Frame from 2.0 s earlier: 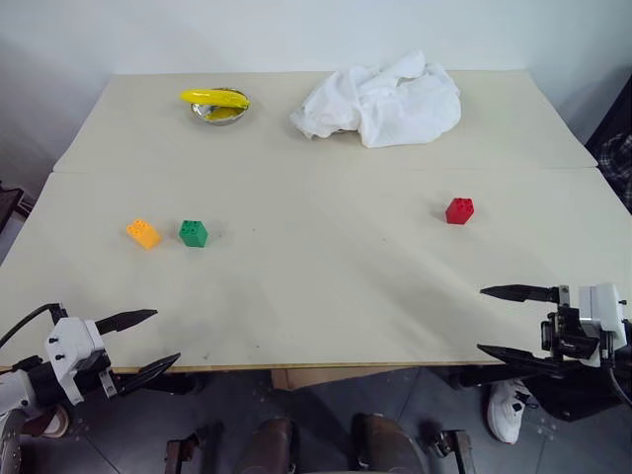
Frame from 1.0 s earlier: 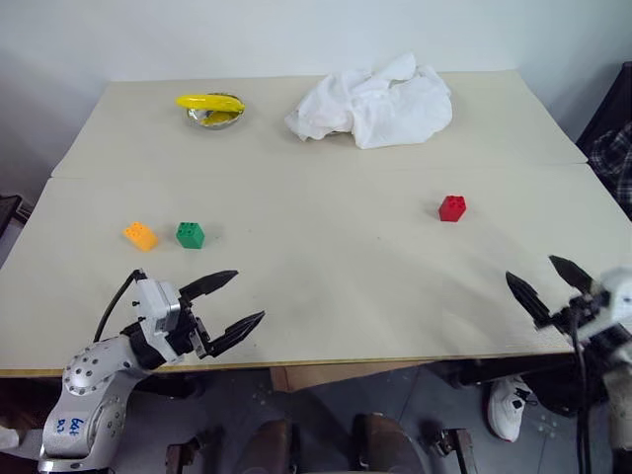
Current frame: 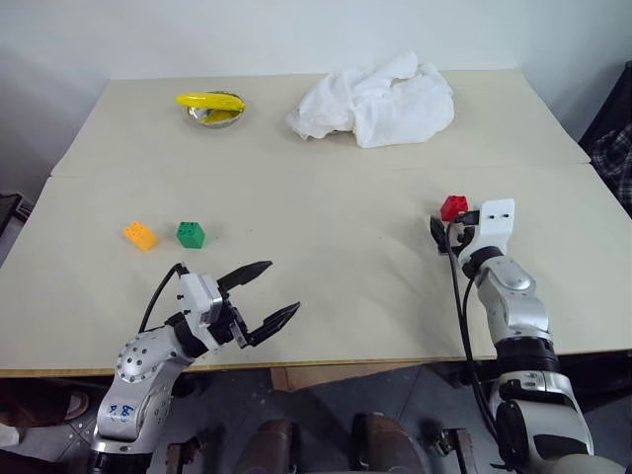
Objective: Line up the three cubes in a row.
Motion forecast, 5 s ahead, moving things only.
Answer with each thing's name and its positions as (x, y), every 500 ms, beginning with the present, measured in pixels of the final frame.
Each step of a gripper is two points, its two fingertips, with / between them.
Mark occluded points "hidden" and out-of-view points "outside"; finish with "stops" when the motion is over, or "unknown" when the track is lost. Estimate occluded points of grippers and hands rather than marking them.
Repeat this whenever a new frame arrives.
red toy block: (454, 208) (429, 226) (404, 244) (385, 259) (386, 259) (386, 259) (399, 262) stops
green toy block: (191, 235) (191, 235) (191, 235) (191, 235) (186, 236) (186, 236) (201, 230) (201, 230) (204, 229) (237, 232) (331, 255)
orange toy block: (140, 235) (140, 235) (140, 235) (140, 235) (135, 237) (135, 237) (152, 229) (152, 229) hidden (152, 229) (152, 229)
left gripper: (273, 262)/(301, 302) (264, 269)/(292, 308) (255, 276)/(282, 314) (248, 281)/(275, 319) (242, 279)/(268, 318) (229, 279)/(259, 315) (98, 325)/(146, 326) (141, 261)/(186, 262) (179, 225)/(220, 225) (227, 228)/(251, 231) (333, 244)/(340, 268)
right gripper: (470, 213)/(432, 215) (437, 224)/(412, 233) (404, 235)/(392, 251) (379, 244)/(378, 266) (374, 246)/(375, 273) (401, 207)/(397, 251) (428, 264)/(415, 309) (428, 261)/(413, 308) (411, 263)/(396, 311) (423, 269)/(406, 315) (471, 280)/(452, 326)

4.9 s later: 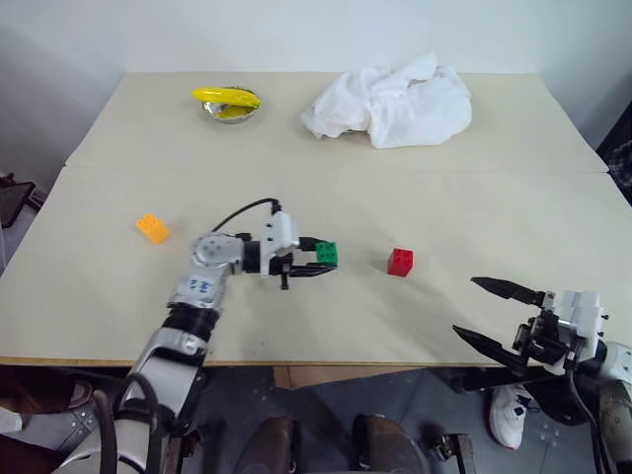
green toy block: (327, 254) (347, 259) (351, 260) (347, 261) (347, 261) (350, 261) (343, 261) (342, 261) (342, 261) (345, 261) (348, 261)
orange toy block: (152, 229) (154, 227) (154, 227) (151, 229) (150, 229) (156, 227) (147, 231) (146, 231) (150, 228) (199, 245) (281, 269)
left gripper: (329, 243)/(337, 267) (348, 249)/(355, 272) (352, 249)/(359, 274) (341, 240)/(348, 275) (239, 262)/(262, 295) (81, 324)/(130, 322) (81, 260)/(129, 261) (110, 234)/(147, 239) (131, 231)/(157, 238) (192, 244)/(205, 258) (276, 262)/(281, 282)
right gripper: (470, 278)/(452, 325) (473, 286)/(450, 331) (464, 288)/(441, 333) (456, 290)/(434, 334) (429, 271)/(414, 318) (412, 263)/(402, 313) (403, 262)/(392, 311) (402, 262)/(390, 310) (405, 264)/(391, 313) (420, 272)/(406, 320) (448, 290)/(434, 340)

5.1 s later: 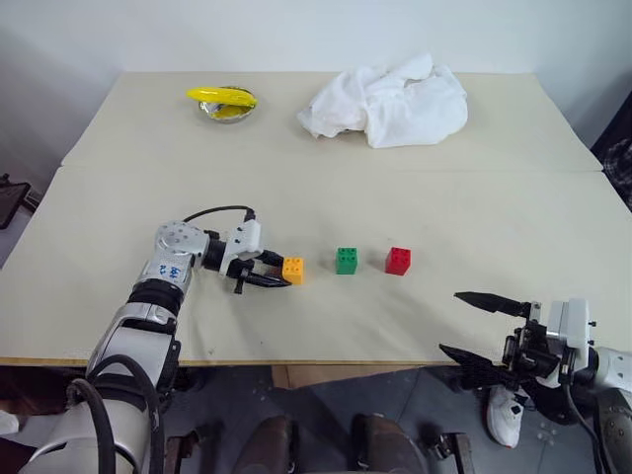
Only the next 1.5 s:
left gripper: (287, 263)/(292, 283) (295, 255)/(299, 275) (276, 242)/(280, 270) (240, 223)/(244, 265)

